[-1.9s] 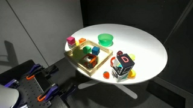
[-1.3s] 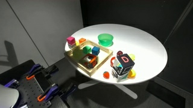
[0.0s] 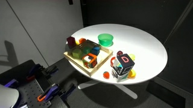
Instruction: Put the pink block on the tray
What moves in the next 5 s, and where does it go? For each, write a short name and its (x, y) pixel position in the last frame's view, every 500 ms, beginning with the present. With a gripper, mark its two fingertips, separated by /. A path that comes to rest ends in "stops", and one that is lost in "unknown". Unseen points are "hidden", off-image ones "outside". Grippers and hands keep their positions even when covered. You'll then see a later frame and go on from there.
gripper: (83, 5)/(72, 5) (87, 14)/(77, 12) (90, 22)/(80, 19) (90, 27)/(82, 24) (91, 30)/(82, 27) (91, 31)/(82, 28) (90, 32)/(82, 29) (86, 34)/(78, 32) (84, 36)/(77, 35) (83, 36)/(76, 35) (79, 36)/(73, 34)

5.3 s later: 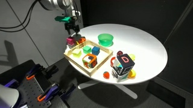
pink block: (71, 40) (71, 40) (71, 40) (71, 41) (71, 41) (72, 40) (77, 39) (81, 39) (83, 40) (85, 42) (86, 43)
gripper: (77, 36)/(70, 35) (74, 38)/(67, 36) (74, 39)/(67, 38) (74, 40)/(67, 39) (73, 42)/(69, 41) (74, 41)/(70, 40) (79, 41)/(75, 40) (83, 40)/(79, 39) (85, 41)/(82, 39) (87, 43)/(83, 42) (88, 43)/(83, 42)

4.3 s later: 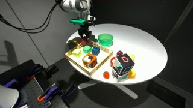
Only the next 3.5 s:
pink block: (84, 41) (86, 42) (87, 43) stops
gripper: (87, 42)/(83, 41) (87, 43)/(84, 42) (89, 43)/(82, 41) (88, 40)/(81, 38) (87, 36)/(80, 34) (84, 35)/(77, 33) (80, 34)/(73, 32) (76, 32)/(69, 30)

